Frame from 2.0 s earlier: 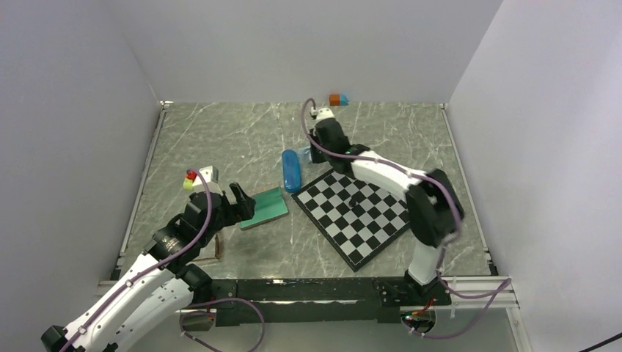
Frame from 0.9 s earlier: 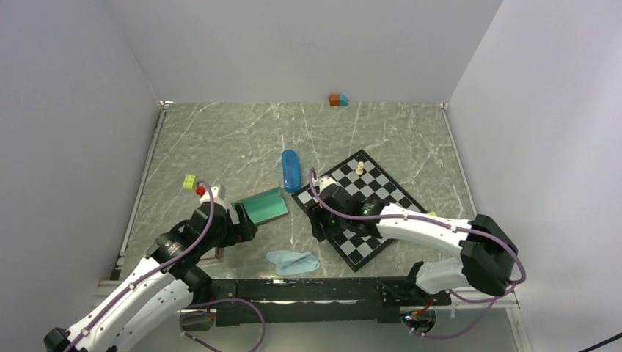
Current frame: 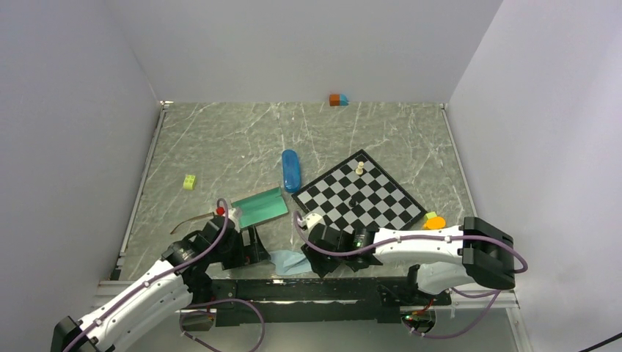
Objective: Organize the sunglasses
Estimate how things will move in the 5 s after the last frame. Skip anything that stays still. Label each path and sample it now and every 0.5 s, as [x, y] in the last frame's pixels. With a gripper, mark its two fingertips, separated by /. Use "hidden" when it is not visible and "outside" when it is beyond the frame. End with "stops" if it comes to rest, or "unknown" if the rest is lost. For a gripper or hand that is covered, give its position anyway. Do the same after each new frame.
light blue cleaning cloth: [293, 262] [294, 262] [294, 262] [294, 262] [295, 262] [295, 262] [295, 262] [295, 262] [298, 261] [295, 255] [300, 239]
robot's left gripper: [247, 262]/[269, 257] [268, 273]/[281, 273] [278, 273]/[280, 273] [280, 273]/[280, 273] [283, 264]/[283, 264] [272, 272]/[281, 272] [283, 274]/[283, 274] [285, 270]/[285, 270] [286, 269]/[286, 269] [286, 259]/[286, 259] [285, 239]/[285, 239]
robot's right gripper: [313, 269]/[323, 259] [318, 265]/[324, 262] [318, 265]/[321, 264] [318, 266]/[318, 266] [313, 257]/[313, 257] [319, 264]/[326, 262] [314, 264]/[323, 260] [311, 264]/[320, 261] [317, 262]/[318, 261] [312, 260]/[312, 260] [314, 250]/[314, 250]

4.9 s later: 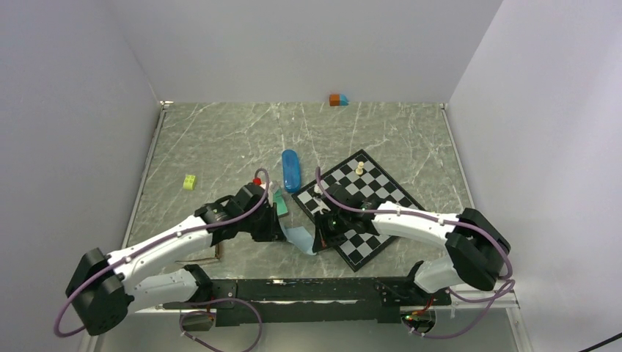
light blue cleaning cloth: [299, 238] [301, 249] [302, 262] [304, 259] [305, 249] stops
robot's left gripper: [285, 239]/[285, 239] [284, 248]/[284, 248] [285, 261]/[285, 261] [285, 256]/[285, 256] [283, 235]/[283, 235] [285, 245]/[285, 245] [284, 251]/[284, 251] [284, 257]/[284, 257] [283, 258]/[283, 258] [282, 260]/[282, 260] [275, 261]/[283, 261]
robot's right gripper: [314, 249]/[314, 249] [317, 248]/[317, 248] [319, 265]/[319, 265] [324, 253]/[324, 253] [321, 234]/[321, 234] [322, 239]/[322, 239] [323, 247]/[323, 247] [323, 250]/[324, 250] [323, 250]/[324, 250] [322, 252]/[322, 253] [323, 253]/[328, 253]

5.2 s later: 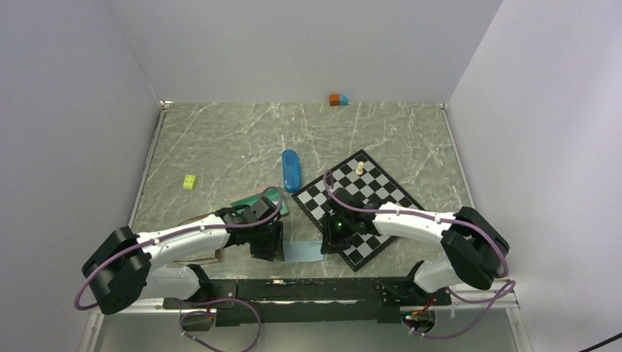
light blue cleaning cloth: [303, 251] [303, 251] [303, 251] [303, 251] [294, 242] [268, 223] [262, 217] stops
robot's left gripper: [272, 259]/[284, 258] [275, 254]/[283, 254] [284, 252]/[287, 252] [285, 251]/[285, 251] [277, 244]/[277, 244] [250, 228]/[250, 228] [242, 221]/[242, 221] [245, 223]/[245, 223] [244, 223]/[244, 223] [243, 221]/[244, 220] [242, 217]/[243, 217]
robot's right gripper: [322, 251]/[328, 251] [319, 249]/[327, 248] [318, 251]/[321, 251] [320, 250]/[321, 250] [309, 242]/[309, 242] [280, 219]/[280, 219] [274, 211]/[274, 211] stops

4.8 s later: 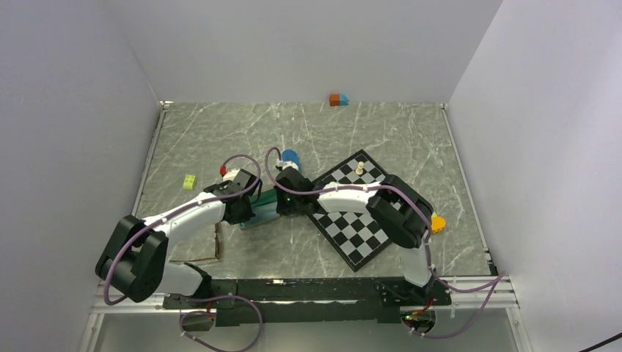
robot's right gripper: [278, 210]/[279, 210] [277, 210]/[279, 210] [280, 204]/[287, 203] [274, 209]/[276, 208] [276, 208]/[279, 207] [280, 202]/[284, 202] [274, 205]/[275, 205] [279, 202]/[279, 202] [281, 197]/[285, 197] [274, 197]/[275, 197] [278, 211]/[279, 210]

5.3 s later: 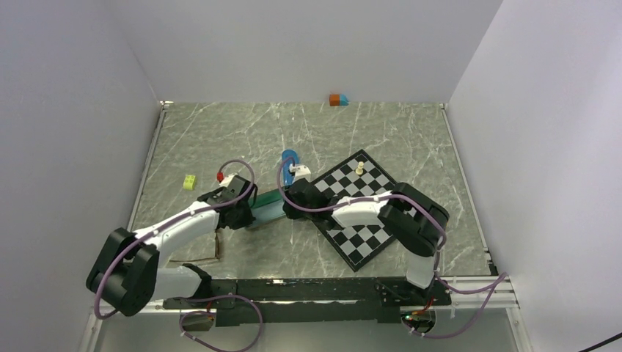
robot's left gripper: [246, 222]/[249, 222] [235, 194]/[261, 188] [210, 179]/[236, 165] [184, 196]/[205, 175] [179, 210]/[198, 187] [181, 210]/[199, 186] [180, 208]/[198, 185] [176, 207]/[196, 185] [167, 210]/[187, 187] [171, 225]/[188, 200] [193, 227]/[210, 205]
robot's right gripper: [283, 207]/[286, 206] [312, 172]/[338, 170] [382, 162]/[408, 174] [404, 174]/[427, 191] [404, 162]/[424, 181] [397, 166]/[419, 183] [398, 166]/[421, 182] [396, 169]/[421, 182] [389, 171]/[414, 182] [382, 173]/[406, 183] [382, 174]/[405, 184]

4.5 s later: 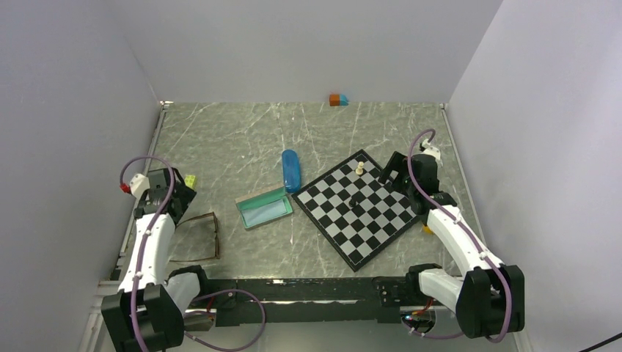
brown sunglasses: [200, 238] [200, 238] [205, 230] [218, 207] [231, 185] [249, 177] [259, 188] [264, 194] [268, 189] [266, 178] [263, 173]
robot's left gripper: [169, 223]/[186, 198] [191, 227]/[208, 204] [212, 230]/[220, 223] [210, 207]/[210, 207] [238, 172]/[238, 172] [259, 159]/[259, 159] [270, 178]/[270, 178] [273, 183]/[273, 183] [278, 181]/[278, 181] [271, 196]/[271, 196] [269, 194]/[269, 194]
robot's right gripper: [382, 173]/[406, 183] [382, 174]/[405, 184] [382, 174]/[406, 184] [375, 171]/[399, 177] [290, 222]/[298, 196] [256, 233]/[260, 217] [252, 190]/[256, 182] [259, 193]/[265, 181] [261, 199]/[269, 183] [261, 182]/[273, 158] [295, 164]/[315, 144]

